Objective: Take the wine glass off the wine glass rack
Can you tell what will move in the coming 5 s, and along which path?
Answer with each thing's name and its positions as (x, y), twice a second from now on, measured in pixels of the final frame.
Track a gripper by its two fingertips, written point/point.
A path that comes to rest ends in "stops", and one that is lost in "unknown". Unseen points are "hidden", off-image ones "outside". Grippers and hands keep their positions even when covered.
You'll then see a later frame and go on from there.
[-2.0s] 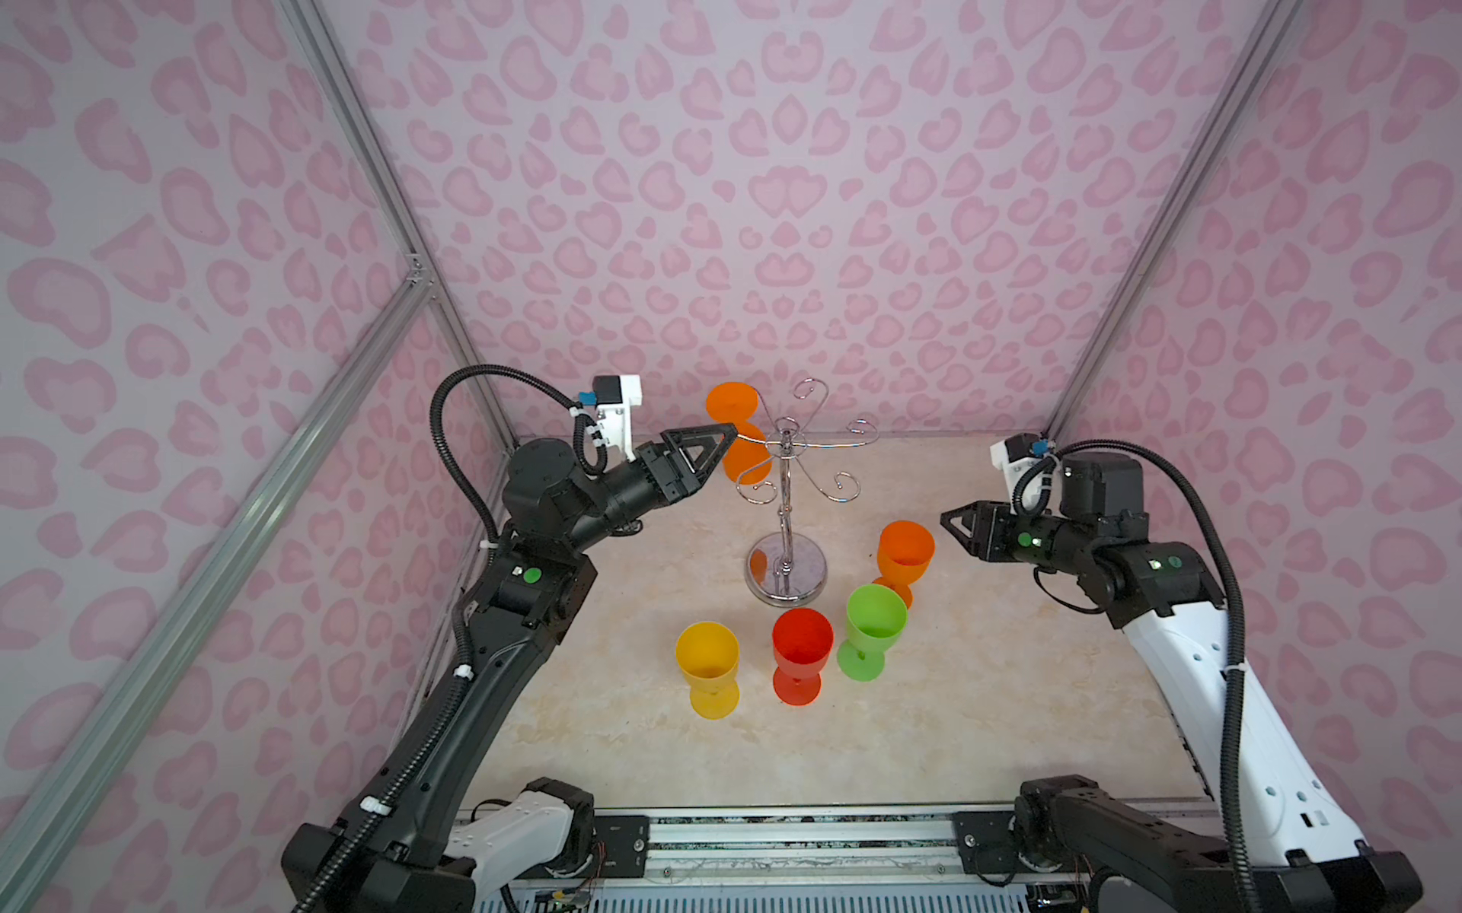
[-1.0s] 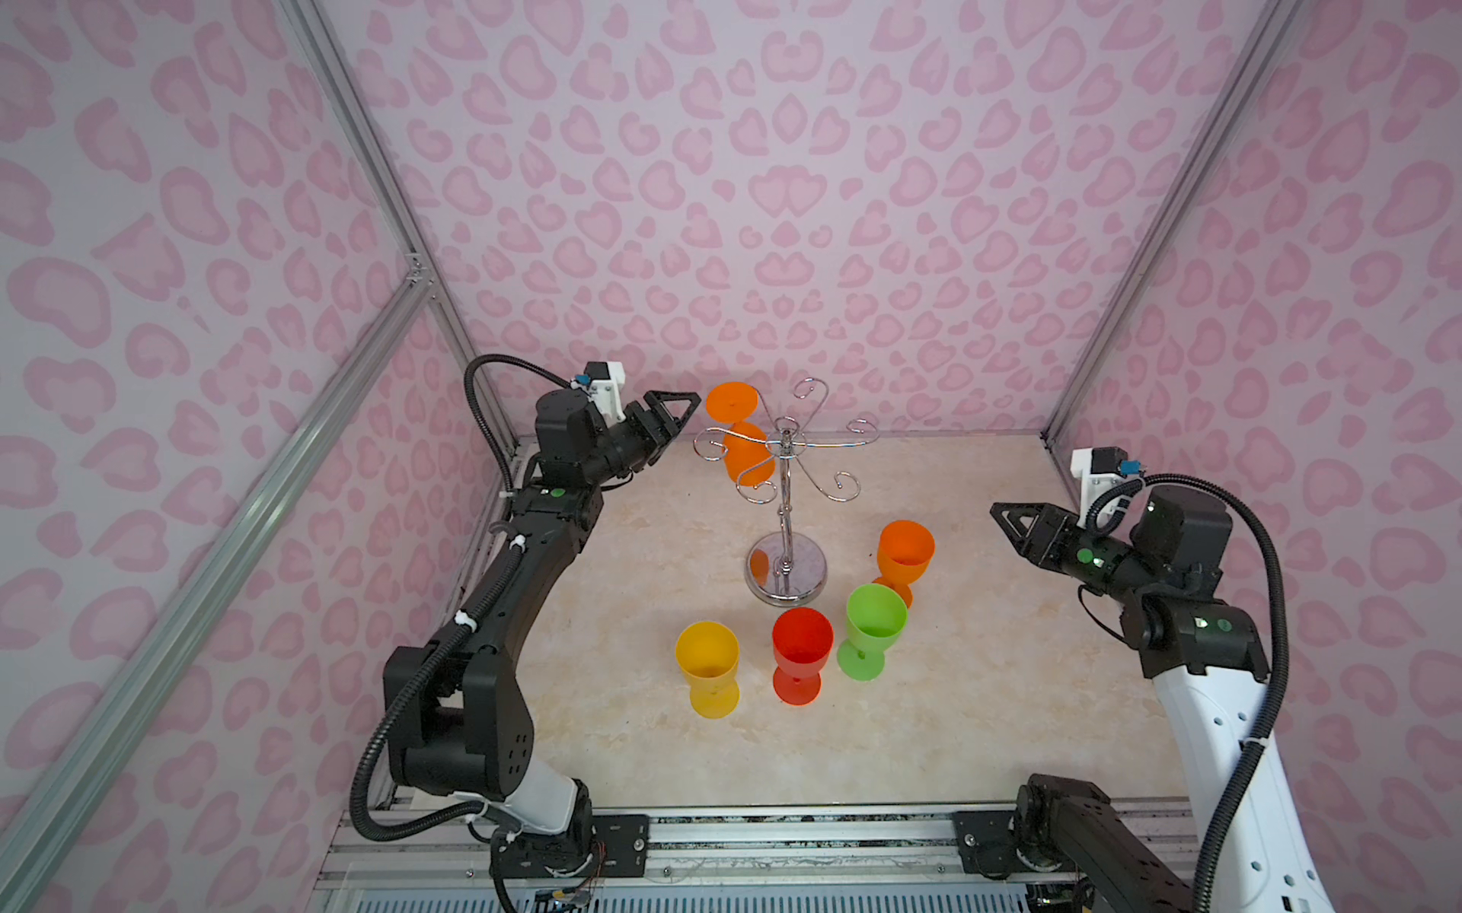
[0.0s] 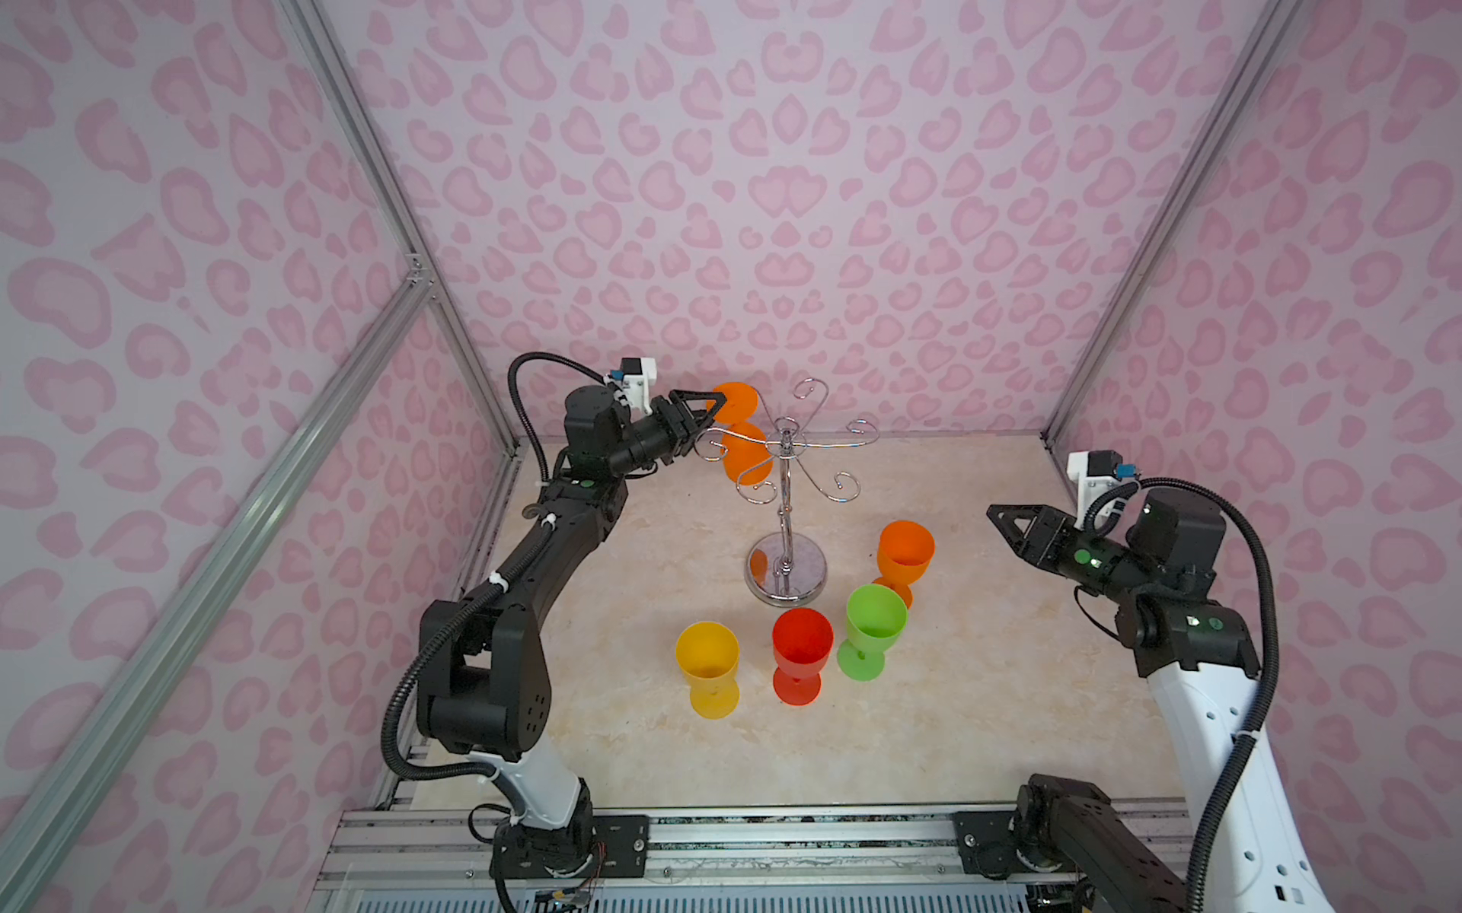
orange plastic wine glass: (742, 438) (735, 438) (725, 435) (730, 428) (736, 422) (739, 422) (750, 420) (749, 426) (735, 434) (716, 439) (674, 450)
robot's left gripper: (717, 413)/(725, 398) (722, 409)/(726, 400) (723, 404)/(724, 400) (718, 400)/(719, 399) (714, 397)/(715, 395) (712, 390)/(712, 388) (731, 386)/(731, 384) (728, 401)/(728, 399) (712, 409)/(713, 408) (693, 409)/(693, 407) (645, 432)/(645, 430)

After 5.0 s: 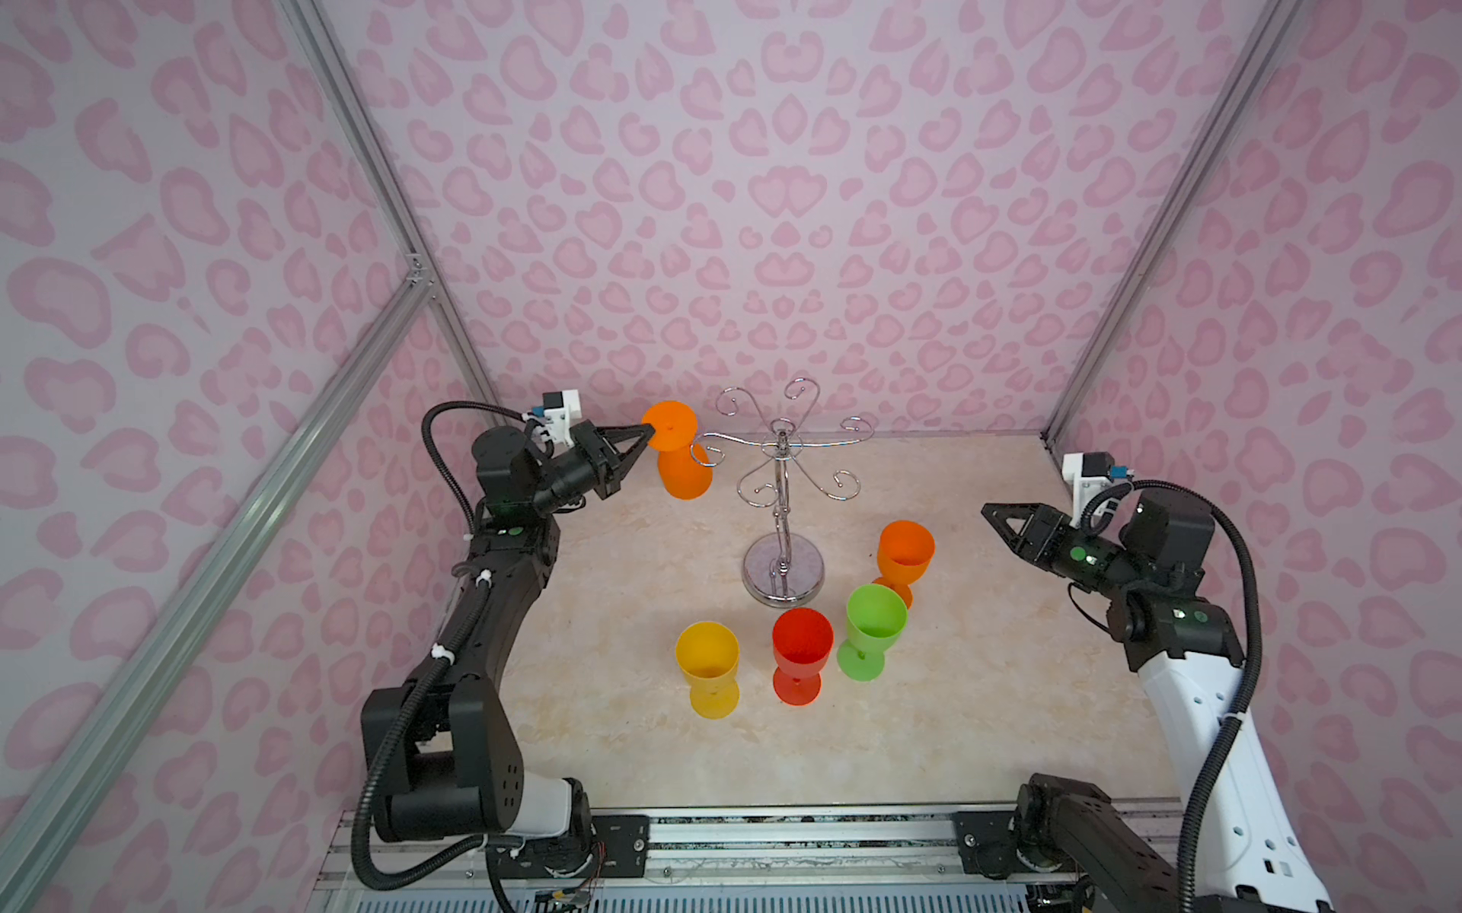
orange plastic wine glass: (679, 452) (603, 418) (711, 358) (858, 384) (886, 391) (893, 403) (905, 406) (918, 404) (994, 333) (997, 438) (967, 490)
robot's left gripper: (651, 430)/(651, 429) (567, 412)/(567, 411) (662, 357)/(661, 356) (793, 371)/(790, 370) (803, 381)/(800, 380) (812, 387)/(809, 385) (817, 388)/(814, 386) (828, 392)/(804, 378) (840, 410)/(799, 390) (837, 430)/(807, 425) (828, 445)/(810, 444)
robot's right gripper: (985, 507)/(995, 514) (994, 498)/(1003, 503) (974, 455)/(978, 456) (950, 442)/(953, 437) (969, 441)/(968, 430) (955, 443)/(949, 428) (943, 442)/(940, 435) (956, 441)/(955, 440) (1010, 351)/(1011, 351) (988, 435)/(989, 435) (927, 494)/(928, 494)

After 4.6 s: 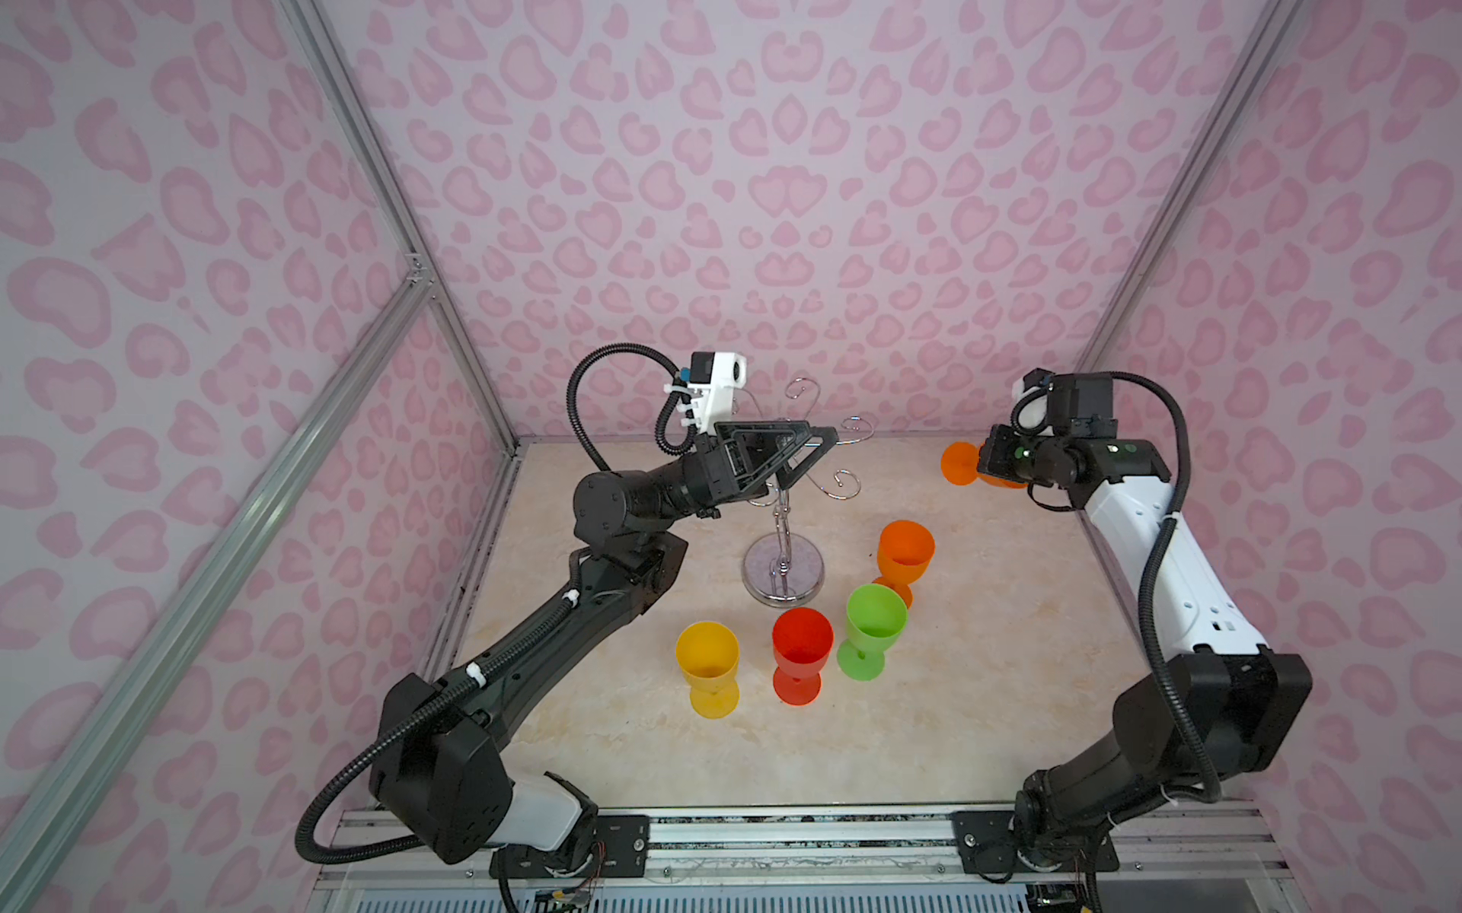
orange plastic wine glass: (991, 466) (961, 496) (940, 514) stops
robot's left gripper: (835, 435)/(809, 431) (825, 447)/(809, 447) (821, 453)/(810, 456) (820, 454)/(811, 459) (819, 456)/(813, 460) (710, 434)/(734, 444) (562, 502)/(627, 490) (540, 554)/(602, 541) (542, 567)/(599, 553) stops
robot's right gripper: (980, 451)/(981, 452) (925, 503)/(925, 502) (920, 506)/(922, 506) (912, 497)/(921, 496) (920, 467)/(934, 466) (999, 451)/(1024, 452) (997, 527)/(1060, 541) (995, 546)/(1057, 565) (986, 564)/(1047, 579) (977, 556)/(1037, 569) (977, 554)/(1038, 567)

